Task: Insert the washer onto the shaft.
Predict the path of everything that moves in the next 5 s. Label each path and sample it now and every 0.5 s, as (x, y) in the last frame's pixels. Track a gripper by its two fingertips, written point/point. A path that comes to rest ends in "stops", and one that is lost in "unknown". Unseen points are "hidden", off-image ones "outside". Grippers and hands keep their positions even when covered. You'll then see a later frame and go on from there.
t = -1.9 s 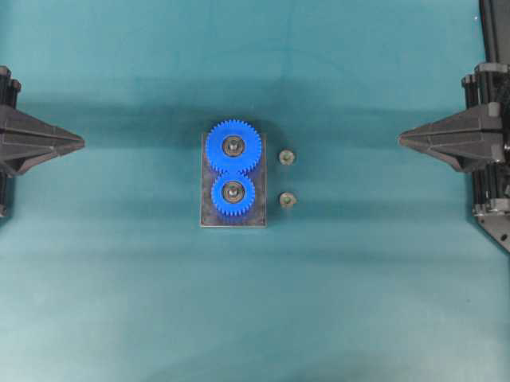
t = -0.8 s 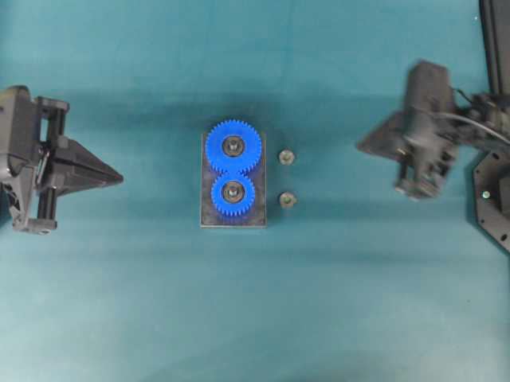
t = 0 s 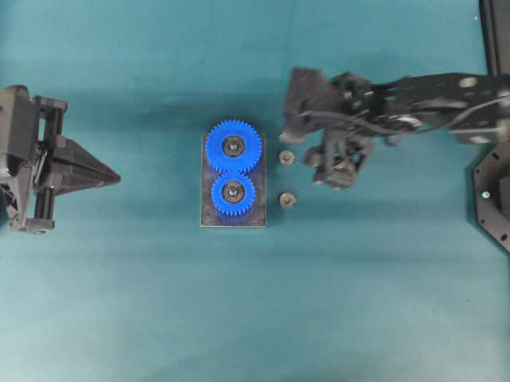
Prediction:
small metal washer: (287, 158) (287, 158) (287, 158) (285, 156) (284, 154) (282, 152) (254, 148) (235, 147) stops
robot's right gripper: (302, 166)/(310, 131) (286, 177)/(288, 143) (284, 176)/(286, 144) (283, 177)/(285, 147) (285, 170)/(286, 156) (282, 157)/(283, 142) (242, 149)/(243, 132) (228, 151)/(228, 135) (229, 153)/(229, 137) (229, 153)/(229, 137) (234, 161)/(235, 119)

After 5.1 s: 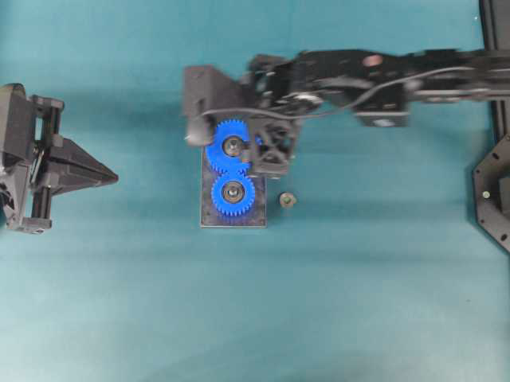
small metal washer: (288, 200) (288, 200) (288, 200) (288, 200) (289, 202) (290, 207) (263, 199) (239, 193) (233, 193) stops
robot's left gripper: (120, 175)/(120, 178) (120, 175)/(120, 178) (121, 175)/(121, 177) (123, 175)/(123, 178) (129, 176)/(128, 178) stops
robot's right gripper: (241, 159)/(242, 117) (293, 212)/(296, 171) (285, 218)/(290, 181) (284, 220)/(289, 183) (287, 210)/(289, 193) (289, 221)/(290, 205) (258, 207)/(258, 188) (231, 201)/(230, 182) (230, 203)/(230, 185) (230, 203)/(230, 185) (232, 209)/(232, 167)

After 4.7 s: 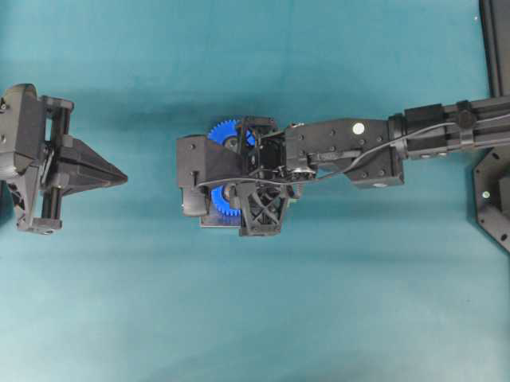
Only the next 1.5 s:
robot's left gripper: (130, 175)/(130, 178) (130, 176)/(130, 178) (129, 177)/(128, 180) (111, 169)/(111, 172)
robot's right gripper: (231, 202)/(231, 184) (235, 205)/(235, 166) (260, 186)/(264, 148) (295, 177)/(299, 140)

